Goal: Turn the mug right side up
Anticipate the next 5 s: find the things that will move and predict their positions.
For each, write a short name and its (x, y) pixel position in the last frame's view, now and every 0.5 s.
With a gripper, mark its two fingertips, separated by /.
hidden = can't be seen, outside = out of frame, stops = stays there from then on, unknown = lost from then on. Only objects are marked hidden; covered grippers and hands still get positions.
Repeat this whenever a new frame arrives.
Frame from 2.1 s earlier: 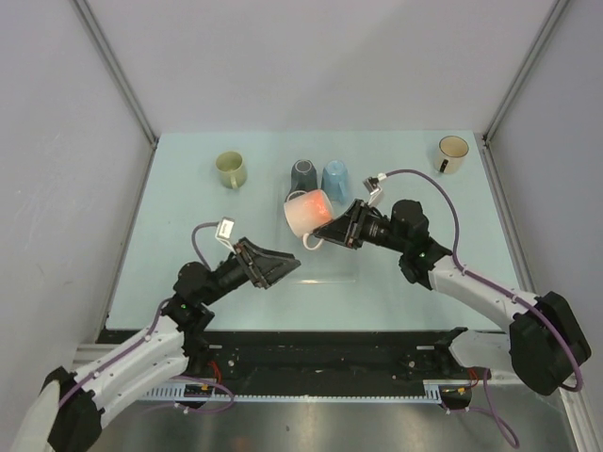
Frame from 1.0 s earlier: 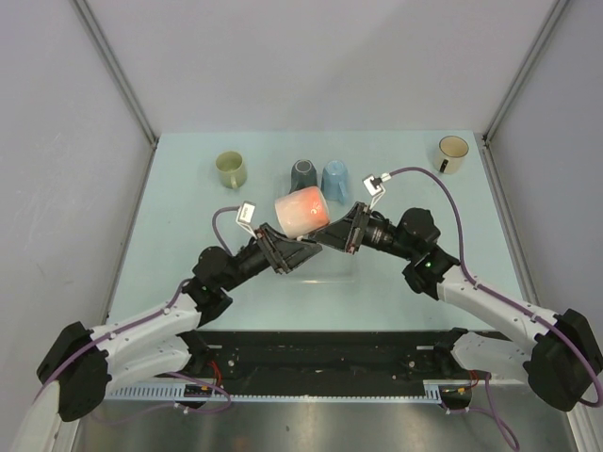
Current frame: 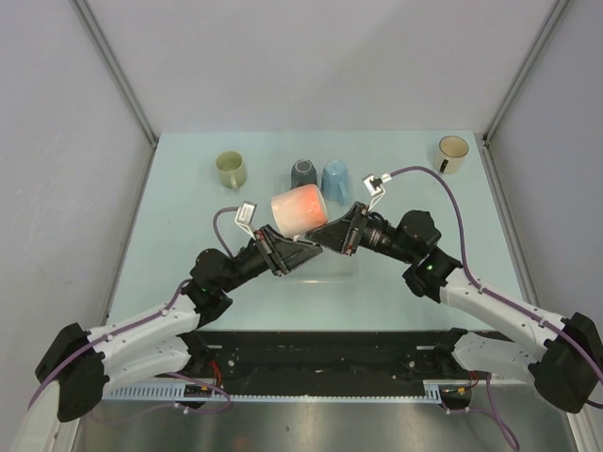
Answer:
pink mug: (299, 211) (299, 216) (302, 216) (300, 216) (286, 213) (245, 195) (205, 180) (202, 176) (199, 172) stops
robot's left gripper: (320, 245)/(320, 246) (317, 249)/(318, 250) (315, 248)/(317, 249) (314, 248)/(316, 249) (305, 248)/(307, 249) (251, 197)/(255, 197) (210, 213)/(214, 212) (209, 213)/(213, 212) (201, 201)/(205, 199) (204, 197)/(207, 196) (205, 192)/(209, 191)
robot's right gripper: (306, 234)/(307, 234) (305, 240)/(307, 239) (305, 243)/(309, 241) (306, 243)/(311, 241) (317, 240)/(327, 233) (340, 240)/(358, 236) (358, 242)/(382, 241) (365, 244)/(391, 244) (369, 241)/(396, 242) stops

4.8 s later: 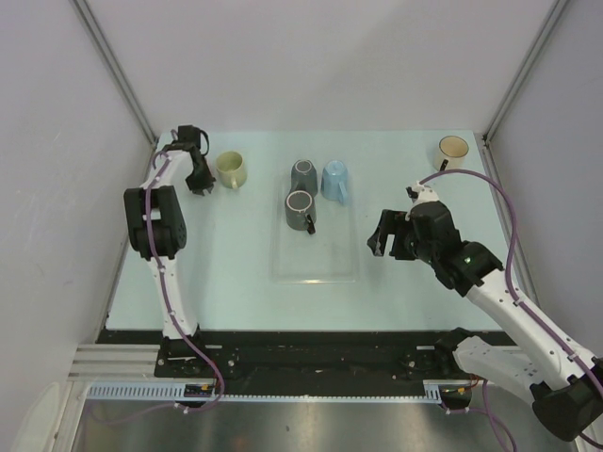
robot's left gripper: (205, 193)/(208, 192) (204, 190)/(212, 187) (188, 185)/(206, 177) (198, 194)/(231, 182) (214, 246)/(241, 232) (210, 256)/(232, 242) (222, 262)/(246, 251) (230, 261)/(255, 253) (235, 261)/(261, 254) (239, 261)/(265, 256) (240, 261)/(266, 256)
robot's right gripper: (370, 241)/(397, 243) (370, 241)/(397, 243) (371, 241)/(398, 243) (347, 244)/(374, 241) (314, 233)/(343, 223) (301, 228)/(328, 218) (305, 230)/(328, 219) (336, 184)/(361, 178) (340, 192)/(358, 186) (336, 190)/(352, 184) (334, 191)/(348, 185)

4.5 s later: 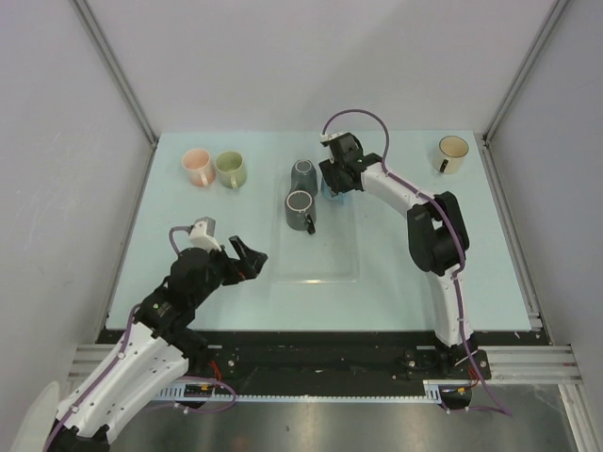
light blue mug: (334, 181) (333, 180) (332, 180) (332, 181) (337, 186) (339, 187) (323, 198) (306, 206) (302, 207) (303, 203) (304, 201)
robot's left gripper: (239, 261)/(265, 255) (240, 261)/(266, 256) (241, 262)/(266, 257) (241, 262)/(267, 257) (243, 263)/(267, 259) (257, 254)/(278, 251) (298, 246)/(305, 250) (315, 242)/(318, 251) (313, 234)/(316, 240) (315, 231)/(316, 233) (318, 232)/(318, 233)
robot's right gripper: (336, 191)/(352, 184) (334, 191)/(347, 185) (337, 190)/(342, 187) (337, 190)/(341, 188) (342, 196)/(346, 194) (349, 200)/(353, 200) (325, 218)/(327, 218) (310, 222)/(311, 222) (306, 227)/(307, 226) stops

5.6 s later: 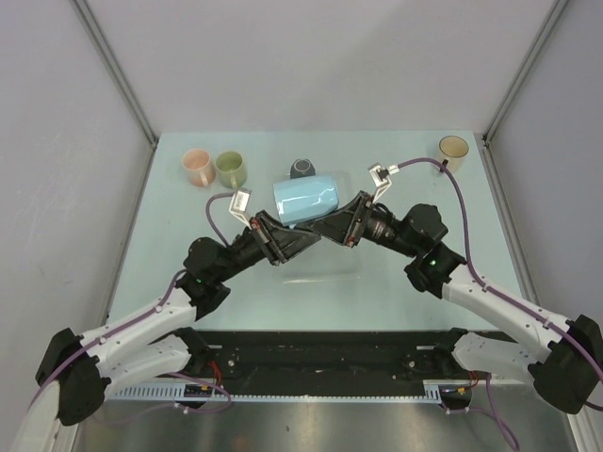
light blue mug: (306, 201) (307, 203) (294, 196) (250, 177) (217, 178) hidden hidden hidden hidden (171, 184) (171, 184)
robot's left gripper: (318, 232)/(318, 233) (317, 235)/(318, 236) (312, 232)/(313, 233) (254, 191)/(258, 190) (214, 210)/(218, 209) (193, 214)/(197, 212) (182, 208)/(186, 207) (182, 210)/(185, 208) (175, 208)/(185, 203) (164, 199)/(179, 191) (217, 210)/(251, 201)
robot's right gripper: (306, 223)/(307, 222) (305, 232)/(309, 228) (311, 236)/(317, 228) (334, 244)/(348, 235) (347, 247)/(370, 243) (356, 247)/(381, 243) (364, 242)/(389, 239) stops

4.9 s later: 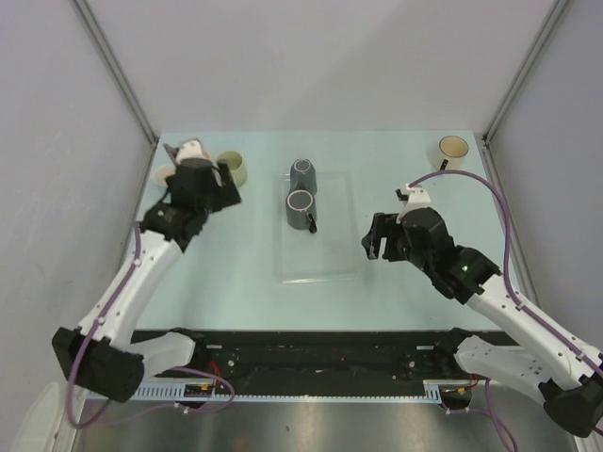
dark grey mug with white squiggle: (301, 211) (301, 211) (301, 211) (301, 211) (301, 211) (300, 210) (298, 209) (299, 209) (308, 205) (321, 195) (318, 199)
robot's left gripper: (198, 199)/(229, 189) (247, 245)/(278, 233) (237, 273)/(265, 264) (229, 275)/(256, 266) (229, 276)/(257, 268) (229, 277)/(257, 268) (230, 277)/(257, 269) (230, 277)/(257, 269) (232, 275)/(259, 267) (268, 267)/(291, 263) (305, 251)/(316, 255)
robot's right gripper: (363, 241)/(389, 239) (348, 244)/(373, 239) (309, 232)/(331, 224) (300, 219)/(321, 209) (300, 222)/(318, 212) (302, 220)/(315, 212) (305, 220)/(311, 216) (307, 219)/(309, 217) (316, 218)/(319, 216) (334, 214)/(337, 213) (327, 211)/(328, 212)

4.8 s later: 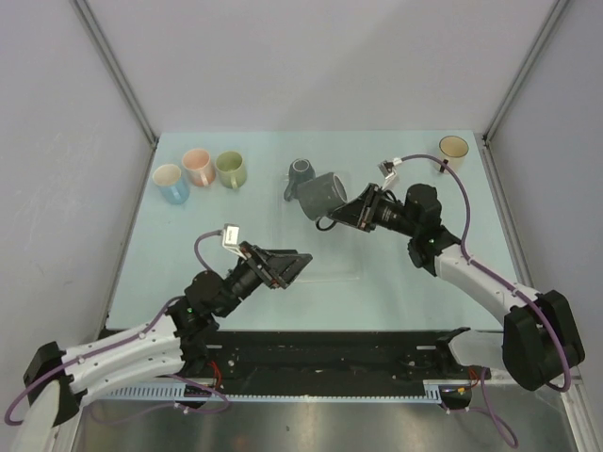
dark grey mug with white squiggle: (321, 198) (312, 202) (307, 206) (306, 207) (306, 207) (307, 206) (307, 206) (307, 206) (306, 205) (304, 207) (301, 208)
robot's left gripper: (297, 251)/(310, 254) (310, 242)/(317, 248) (319, 232)/(324, 239) (322, 234)/(326, 239) (324, 234)/(325, 237) (323, 237)/(323, 238) (323, 236)/(324, 237) (322, 236)/(322, 237) (319, 236)/(320, 237) (316, 236)/(318, 237) (313, 238)/(315, 239)
robot's right gripper: (328, 214)/(329, 214) (323, 218)/(322, 218) (316, 228)/(316, 228) (316, 229)/(316, 228) (316, 229)/(316, 228) (315, 231)/(315, 230) (315, 230)/(315, 229) (314, 231)/(315, 229) (313, 235)/(315, 230) stops

